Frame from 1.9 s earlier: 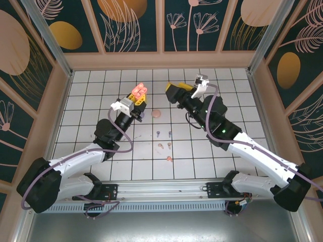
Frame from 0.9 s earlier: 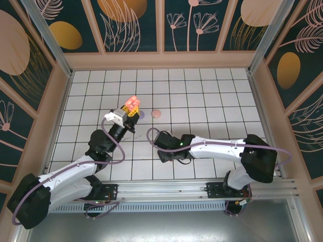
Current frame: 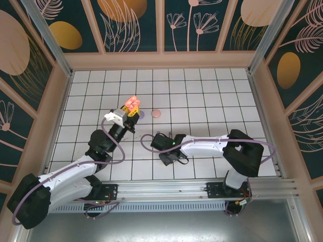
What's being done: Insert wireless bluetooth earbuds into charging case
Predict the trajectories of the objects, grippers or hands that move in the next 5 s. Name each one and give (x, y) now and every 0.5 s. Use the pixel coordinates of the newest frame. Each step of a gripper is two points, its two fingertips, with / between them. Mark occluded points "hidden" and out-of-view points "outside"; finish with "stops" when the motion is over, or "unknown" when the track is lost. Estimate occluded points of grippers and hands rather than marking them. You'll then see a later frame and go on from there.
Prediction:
coral rectangular charging case: (132, 103) (133, 103) (133, 103) (133, 103) (136, 102) (139, 100) (147, 99) stops
robot's left gripper: (133, 104)/(137, 106) (134, 104)/(137, 106) (134, 104)/(137, 106) (134, 104)/(138, 106) (134, 104)/(138, 106) (139, 101)/(142, 103) (148, 100)/(152, 103) (150, 99)/(153, 102) stops
robot's right gripper: (165, 158)/(172, 153) (165, 159)/(171, 153) (165, 159)/(170, 154) (166, 158)/(169, 155) (165, 144)/(169, 142) (166, 96)/(170, 94) (154, 86)/(158, 83) (151, 92)/(155, 89) stops

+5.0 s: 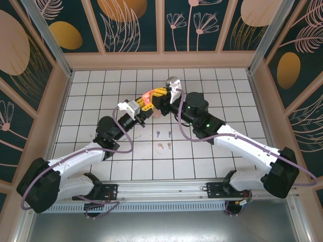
coral rectangular charging case: (148, 97) (149, 97) (149, 96) (151, 97) (155, 100) (158, 101) (162, 101) (171, 103) (182, 106) (182, 112) (183, 113)
coral earbud: (150, 98) (151, 98) (151, 97) (153, 98) (158, 101) (160, 102) hidden hidden hidden hidden hidden
robot's left gripper: (151, 98)/(154, 101) (151, 98)/(154, 101) (151, 97)/(154, 100) (152, 97)/(155, 100) (156, 102)/(159, 105) (157, 102)/(160, 106) (160, 103)/(162, 106) (173, 99)/(176, 100) (183, 107)/(185, 107) (182, 112)/(185, 112) (176, 110)/(185, 110)
robot's right gripper: (152, 92)/(155, 90) (151, 95)/(156, 91) (154, 95)/(162, 89) (155, 91)/(165, 84) (155, 61)/(155, 61) (150, 84)/(150, 84) (173, 94)/(174, 94) (193, 106)/(203, 108) (193, 104)/(208, 107) (195, 95)/(213, 99) (198, 95)/(216, 100)

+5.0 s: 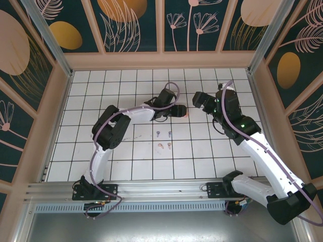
round pink charging case: hidden hidden (156, 113) (156, 113) (156, 113) (156, 113) (156, 113) hidden (154, 99) (152, 101) (151, 100)
robot's left gripper: (176, 110)/(185, 110) (159, 89)/(175, 91) (127, 96)/(144, 93) (111, 99)/(126, 92) (112, 101)/(126, 94) (112, 102)/(127, 95) (117, 102)/(130, 96) (130, 114)/(140, 112) (140, 112)/(144, 111) (148, 106)/(150, 105) (151, 103)/(152, 102)
robot's right gripper: (198, 95)/(216, 100) (192, 99)/(208, 103) (167, 104)/(181, 107) (155, 107)/(167, 110) (150, 110)/(162, 112) (150, 112)/(160, 114) (153, 119)/(161, 119) (160, 108)/(168, 110) (153, 96)/(159, 101) (148, 98)/(154, 102) (147, 96)/(153, 101)

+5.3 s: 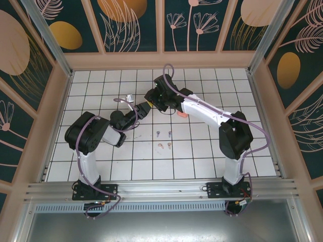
round pink charging case: (151, 100) (151, 100) (151, 99) (156, 104) (159, 107) stops
robot's left gripper: (151, 102)/(152, 101) (151, 101)/(152, 101) (151, 101)/(152, 101) (156, 105)/(157, 106) (159, 109)/(159, 109) stops
robot's right gripper: (147, 97)/(153, 102) (148, 97)/(154, 101) (149, 88)/(160, 96) (173, 96)/(184, 101) (166, 104)/(176, 101) (162, 107)/(171, 105) (169, 108)/(177, 107) (166, 107)/(172, 105) (164, 106)/(170, 105) (163, 106)/(168, 105) (164, 104)/(164, 104)

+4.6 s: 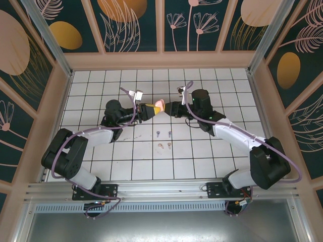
round pink charging case: (160, 106) (159, 105) (166, 103) (169, 106) (165, 113) (163, 115) (163, 115) (163, 116) (162, 116) (161, 115) (151, 103)
robot's left gripper: (160, 108)/(160, 108) (160, 106)/(160, 108) (158, 101)/(164, 107) (156, 103)/(164, 112) (157, 112)/(162, 119) (159, 114)/(163, 120) (160, 114)/(163, 119) (160, 117)/(162, 120) (161, 118)/(162, 120) (161, 118)/(162, 119) (155, 102)/(157, 104)
robot's right gripper: (163, 106)/(167, 105) (163, 104)/(164, 104) (171, 102)/(171, 102) (175, 104)/(175, 103) (168, 112)/(168, 112) (167, 113)/(167, 112) (166, 113)/(166, 113) (166, 113)/(166, 113) (165, 114)/(165, 114) (165, 113)/(170, 109) (173, 111)/(183, 105)

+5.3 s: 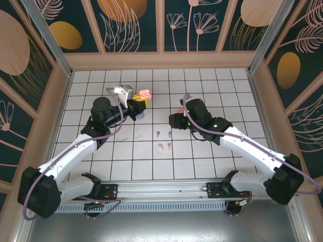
round pink charging case: (145, 95) (137, 96) (122, 95) (118, 94) (117, 93) (117, 93) (119, 94) (121, 95) (125, 97) (134, 102) (143, 103)
robot's left gripper: (145, 96)/(148, 98) (138, 96)/(140, 98) (124, 95)/(127, 97) (118, 94)/(121, 95) (118, 94)/(121, 96) (118, 94)/(121, 96) (120, 94)/(123, 96) (122, 95)/(125, 97) (126, 97)/(129, 99) (136, 104)/(139, 106) (145, 103)/(148, 106)
robot's right gripper: (171, 117)/(181, 115) (162, 131)/(171, 130) (156, 142)/(164, 139) (157, 143)/(164, 140) (157, 144)/(163, 141) (157, 144)/(162, 141) (159, 144)/(163, 142) (159, 141)/(162, 140) (159, 113)/(162, 112) (160, 83)/(163, 82) (147, 91)/(149, 89)

